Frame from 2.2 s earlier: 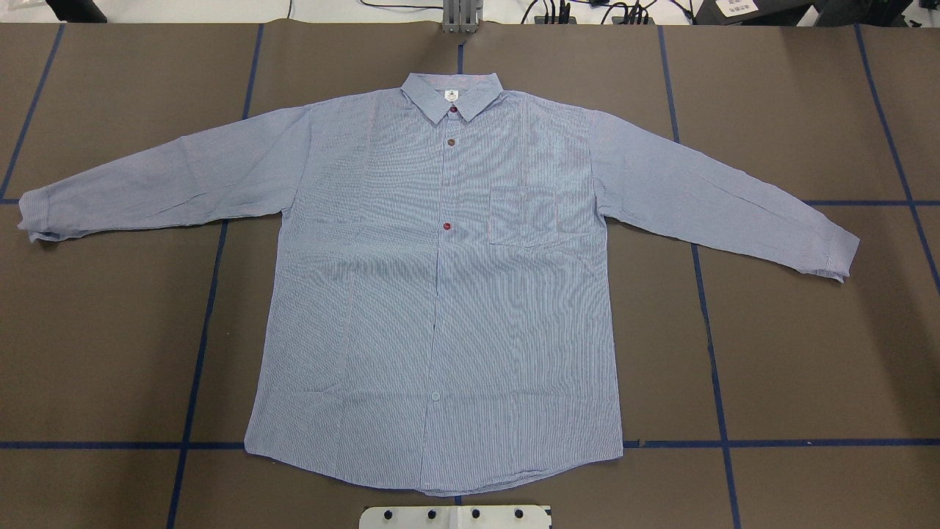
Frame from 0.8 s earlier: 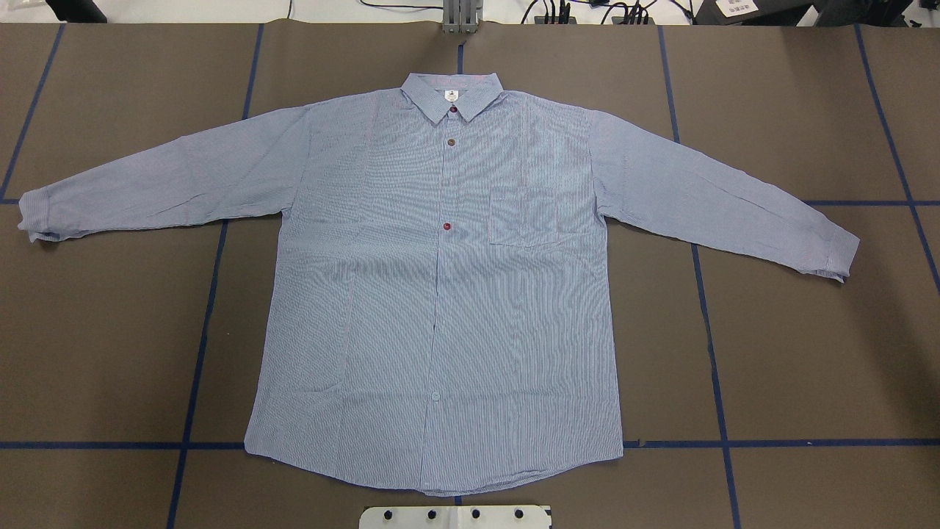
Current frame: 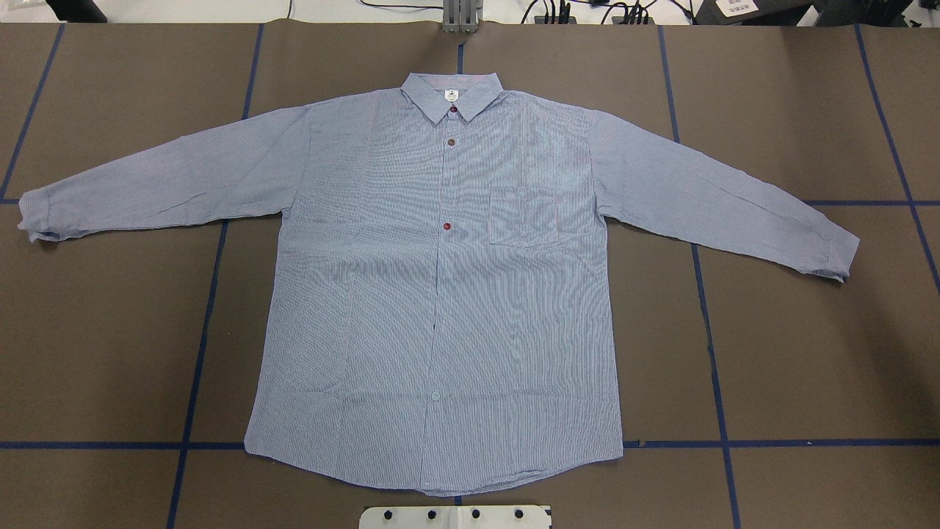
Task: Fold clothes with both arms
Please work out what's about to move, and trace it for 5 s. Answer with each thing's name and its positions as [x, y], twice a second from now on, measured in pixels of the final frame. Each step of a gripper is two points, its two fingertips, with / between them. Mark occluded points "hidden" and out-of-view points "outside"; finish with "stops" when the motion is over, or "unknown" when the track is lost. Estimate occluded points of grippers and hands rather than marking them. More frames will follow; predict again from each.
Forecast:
robot's right gripper: outside [887, 217]/[939, 214] [844, 241]/[891, 238] [830, 265]/[874, 258] [822, 273]/[860, 265] [825, 277]/[858, 268] [829, 279]/[858, 271] [831, 280]/[854, 272] [838, 273]/[844, 271] [852, 247]/[853, 247] [805, 186]/[805, 186]

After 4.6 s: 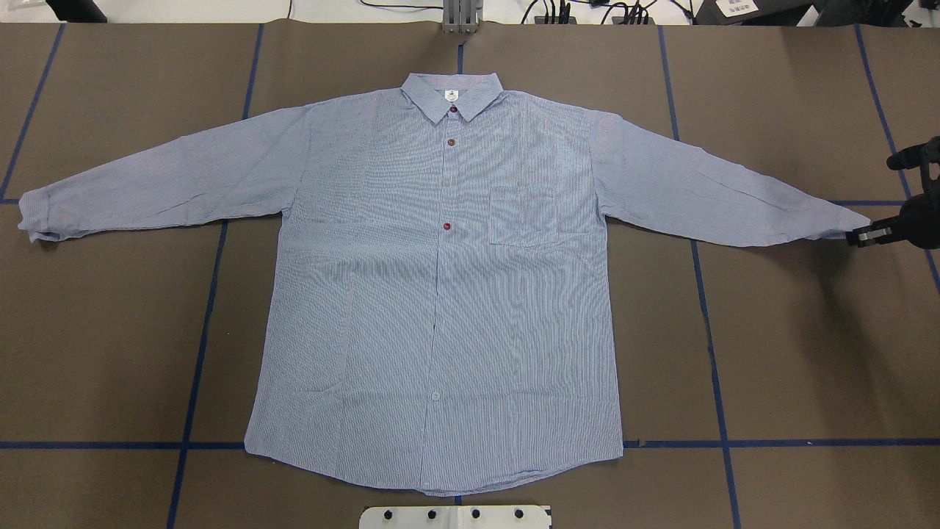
light blue striped shirt: [439, 269] [430, 270] [420, 272] [412, 276] stops
robot's right gripper: [848, 237]/[849, 237] [781, 169]/[781, 169] [655, 113]/[655, 112] [535, 111]/[535, 111] [440, 136]/[441, 136] [381, 154]/[384, 154] [339, 148]/[386, 152] [387, 150]/[442, 154] [416, 174]/[459, 181] [410, 191]/[438, 199] [405, 188]/[428, 195]

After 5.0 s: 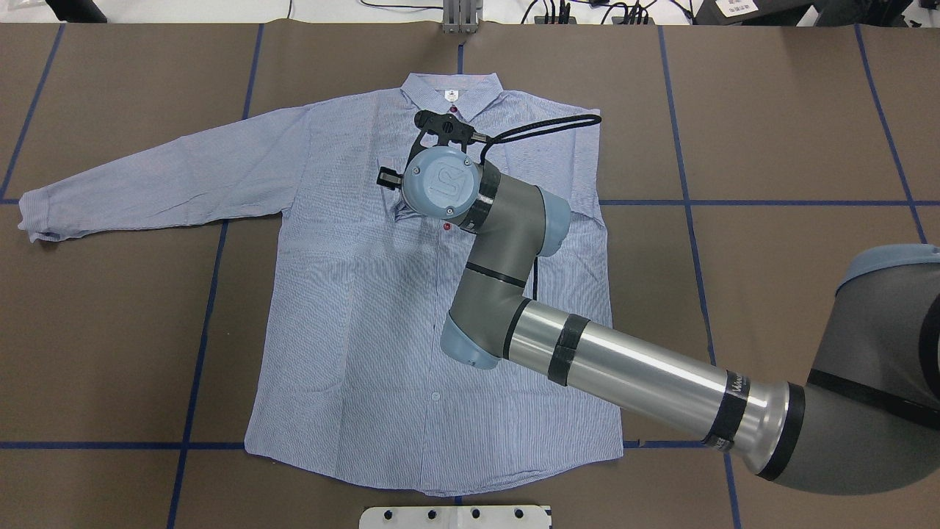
robot's right gripper: [405, 187]/[428, 195] [401, 183]/[425, 191] [399, 189]/[421, 196] [389, 185]/[390, 185] [364, 179]/[367, 180] [334, 166]/[369, 176] [336, 152]/[391, 165] [409, 107]/[467, 112] [576, 110]/[639, 104] [756, 137]/[819, 122] [876, 171]/[936, 154]

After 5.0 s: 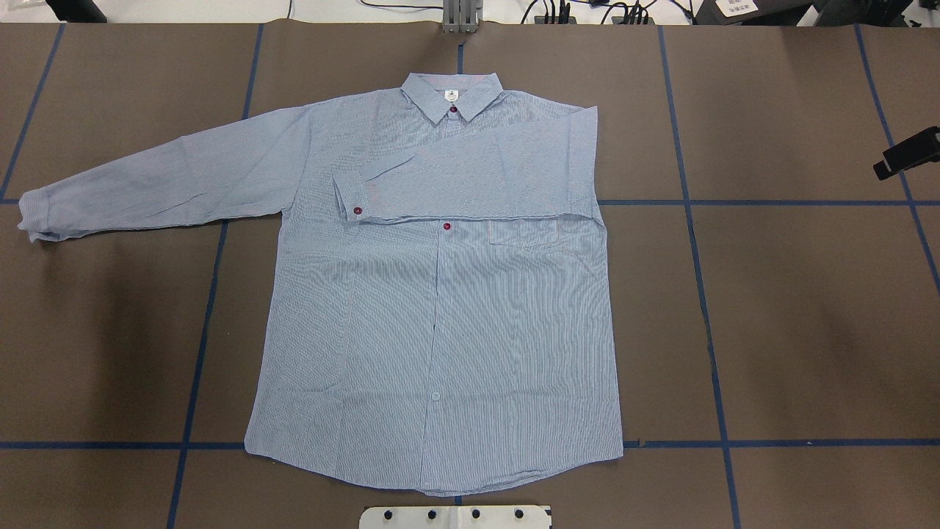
light blue striped shirt: [408, 279] [408, 279] [408, 279] [408, 279] [408, 279] [407, 279] [406, 279] [408, 279] [416, 280] [428, 287] [439, 292]
robot's left gripper: outside outside/[40, 181] [10, 208]/[50, 204] [20, 220]/[57, 217] [24, 224]/[59, 222] [34, 226]/[56, 224] [48, 220]/[49, 220] [82, 191]/[83, 191] [183, 154]/[184, 154] [314, 152]/[316, 152] [402, 140]/[404, 139]

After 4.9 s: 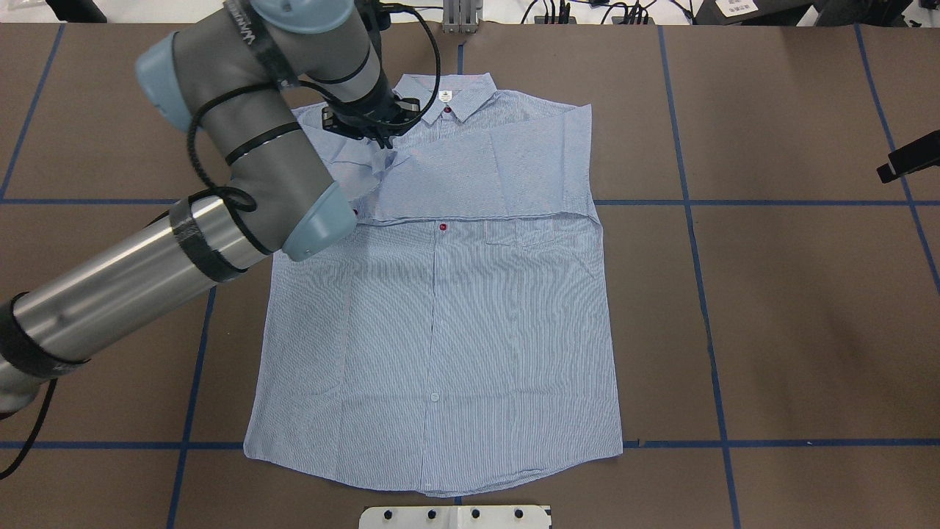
robot's left gripper: [386, 143]/[388, 143] [454, 145]/[456, 145] [483, 162]/[485, 162] [493, 162]/[534, 149] [474, 167]/[533, 150] [380, 222]/[439, 213] [291, 273]/[351, 266] [247, 356]/[308, 356] [230, 400]/[289, 398] [232, 402]/[288, 401] [251, 414]/[290, 413]
robot's right gripper: [883, 176]/outside [882, 175]/outside [882, 175]/outside [882, 175]/outside [837, 167]/[897, 160] [709, 212]/[769, 217] [631, 293]/[692, 305] [624, 361]/[687, 372] [620, 374]/[683, 383] stops

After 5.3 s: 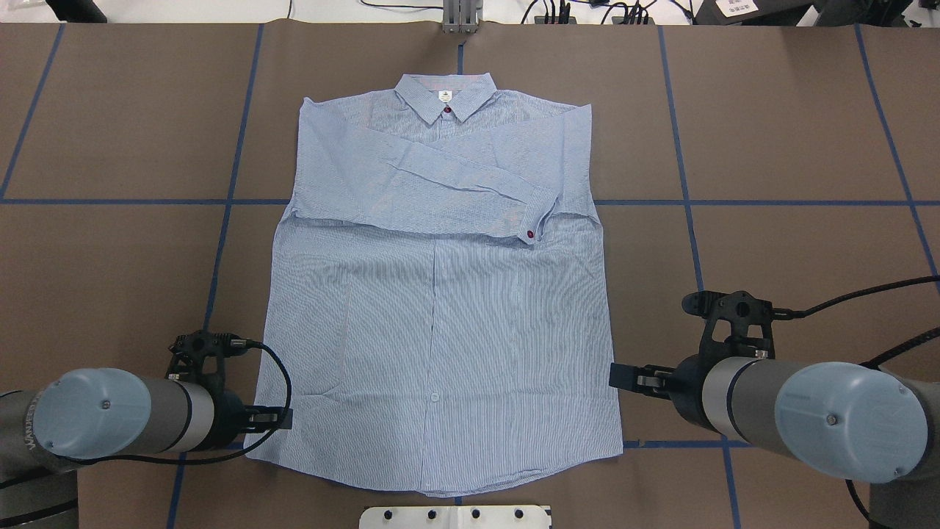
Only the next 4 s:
robot's left gripper: [251, 420]/[289, 419] [243, 431]/[280, 431] [246, 439]/[281, 439] [254, 440]/[275, 439] [265, 440]/[265, 440] stops
robot's right gripper: [619, 374]/[681, 383] [618, 374]/[681, 383] [618, 375]/[681, 383] [617, 377]/[680, 386] [619, 386]/[682, 396] [618, 409]/[678, 420] [621, 428]/[660, 436] [601, 426]/[639, 437] [591, 430]/[627, 440]

